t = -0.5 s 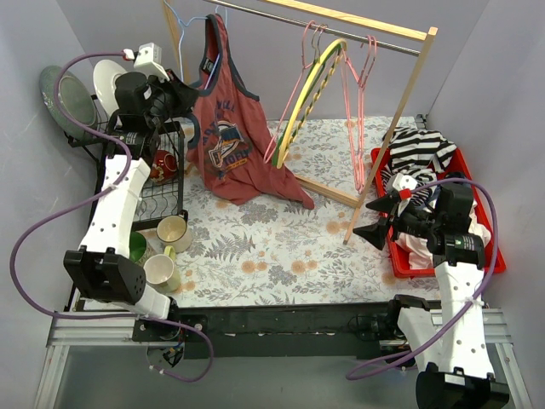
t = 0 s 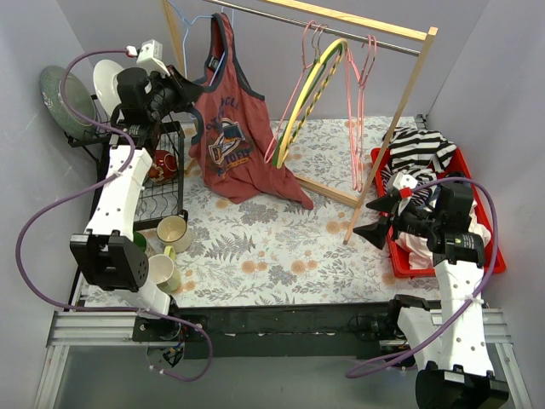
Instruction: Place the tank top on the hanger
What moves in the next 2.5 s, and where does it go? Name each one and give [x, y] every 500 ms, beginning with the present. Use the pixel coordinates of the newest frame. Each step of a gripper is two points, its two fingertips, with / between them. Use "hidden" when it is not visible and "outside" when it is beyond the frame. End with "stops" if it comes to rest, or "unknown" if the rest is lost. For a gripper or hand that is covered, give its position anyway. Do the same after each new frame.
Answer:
red printed tank top: [234, 141] [227, 141] [221, 140] stops
light blue wire hanger: [205, 42] [196, 47] stops
robot's left gripper: [200, 88]/[202, 87] [175, 94]/[196, 87] [148, 112]/[180, 111] [185, 144]/[207, 147] [189, 155]/[213, 159] [186, 156]/[212, 159]
robot's right gripper: [353, 227]/[366, 205] [356, 225]/[370, 203] [391, 202]/[424, 188] [456, 153]/[507, 156] [458, 153]/[509, 157] [455, 156]/[505, 160]

